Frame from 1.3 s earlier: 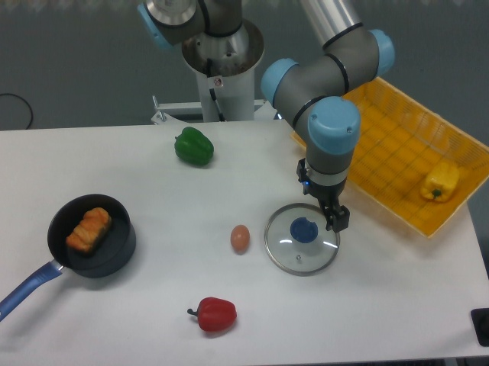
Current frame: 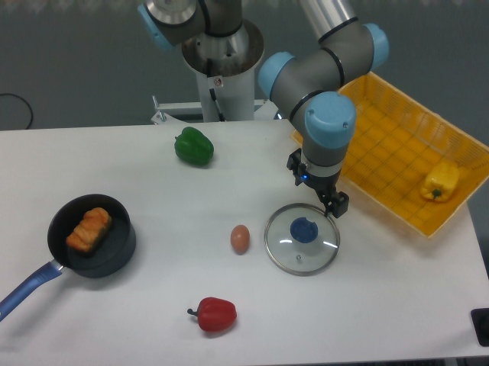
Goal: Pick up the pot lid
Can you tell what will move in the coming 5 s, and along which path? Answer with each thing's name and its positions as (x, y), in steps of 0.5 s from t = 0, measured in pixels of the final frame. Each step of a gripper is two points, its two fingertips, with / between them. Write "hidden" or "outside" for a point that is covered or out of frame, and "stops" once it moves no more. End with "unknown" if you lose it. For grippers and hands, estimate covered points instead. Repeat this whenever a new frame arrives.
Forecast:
glass pot lid with blue knob: (302, 239) (302, 239) (302, 239) (302, 239) (302, 239) (302, 239) (302, 239) (302, 238) (303, 238) (298, 237) (287, 236)
gripper: (327, 212)/(300, 183) (322, 224)/(293, 196) (318, 244)/(292, 214) (315, 243)/(291, 213) (314, 244)/(290, 214) (314, 247)/(291, 217) (313, 246)/(292, 219) (310, 242)/(295, 223) (309, 242)/(297, 225) (311, 241)/(298, 224) (297, 242)/(284, 224)

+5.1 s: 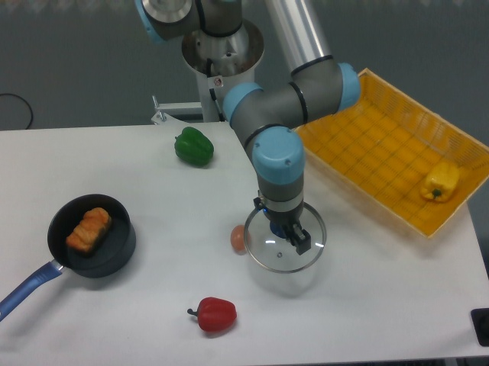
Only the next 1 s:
glass pot lid with blue knob: (285, 236) (278, 236) (271, 236)
gripper: (292, 242)/(279, 224) (276, 241)/(263, 224) (275, 241)/(262, 223)

